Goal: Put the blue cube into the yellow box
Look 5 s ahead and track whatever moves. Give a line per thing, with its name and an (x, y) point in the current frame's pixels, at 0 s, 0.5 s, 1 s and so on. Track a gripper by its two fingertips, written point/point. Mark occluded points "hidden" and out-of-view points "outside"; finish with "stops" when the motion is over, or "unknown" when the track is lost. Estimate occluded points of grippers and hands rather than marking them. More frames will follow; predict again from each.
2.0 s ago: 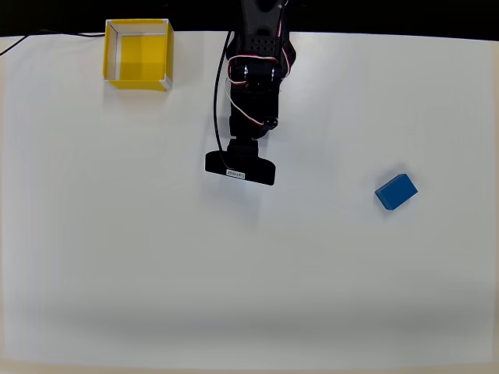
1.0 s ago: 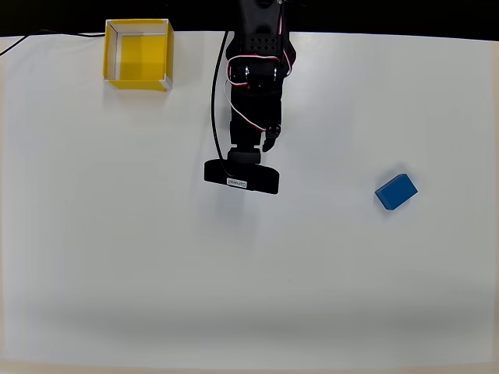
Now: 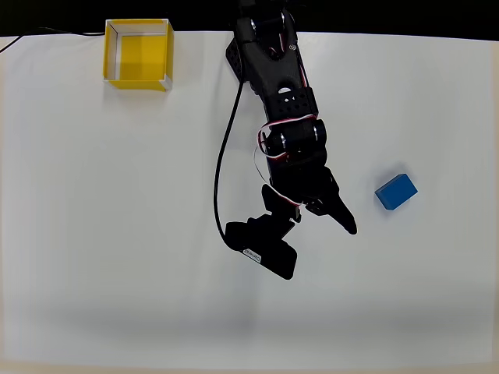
blue cube: (396, 192) (396, 192) (396, 192) (396, 192) (396, 192) (396, 192) (395, 192) hidden (296, 272) (158, 246) (81, 164)
gripper: (300, 220)/(348, 236) (310, 233)/(349, 258) (359, 206)/(396, 243) (377, 183)/(412, 222) (383, 183)/(415, 220) (387, 181)/(413, 208) (382, 184)/(397, 196) (367, 206)/(386, 212) (284, 268)/(307, 273) (138, 245)/(158, 254) (63, 154)/(79, 170)

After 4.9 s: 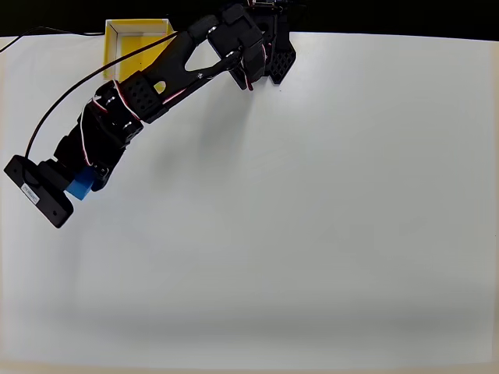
blue cube: (83, 182) (76, 93) (94, 68) (109, 53) (119, 54) (129, 55) (135, 56) stops
gripper: (71, 176)/(88, 190) (74, 80)/(86, 100) (100, 43)/(106, 64) (117, 45)/(121, 65) (130, 44)/(134, 64) (134, 44)/(139, 67) (134, 39)/(142, 69) (108, 53)/(126, 90) (172, 157)/(182, 162) (247, 183)/(247, 183) (255, 172)/(255, 172)

